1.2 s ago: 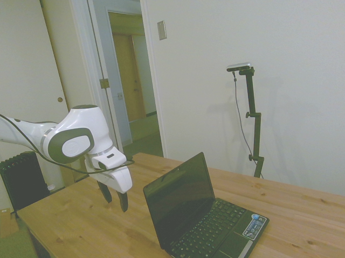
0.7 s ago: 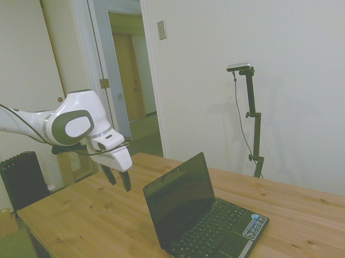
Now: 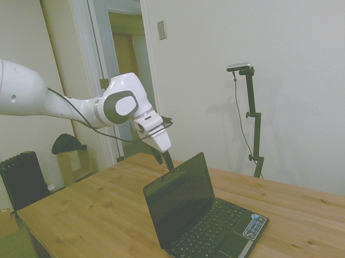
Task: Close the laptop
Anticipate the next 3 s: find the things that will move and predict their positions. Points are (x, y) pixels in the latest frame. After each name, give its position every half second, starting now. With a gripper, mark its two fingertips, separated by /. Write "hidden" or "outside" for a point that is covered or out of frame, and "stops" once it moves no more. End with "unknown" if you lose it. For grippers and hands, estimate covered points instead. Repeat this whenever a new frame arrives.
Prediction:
black laptop: (201, 214) (201, 214) (201, 214) (202, 214) (204, 215) (210, 223) (216, 232)
gripper: (170, 167)/(161, 160) (172, 166)/(163, 160) (168, 166)/(162, 162) (170, 168)/(169, 166) (180, 173)/(180, 173) (203, 202)/(203, 202) (225, 229)/(225, 229)

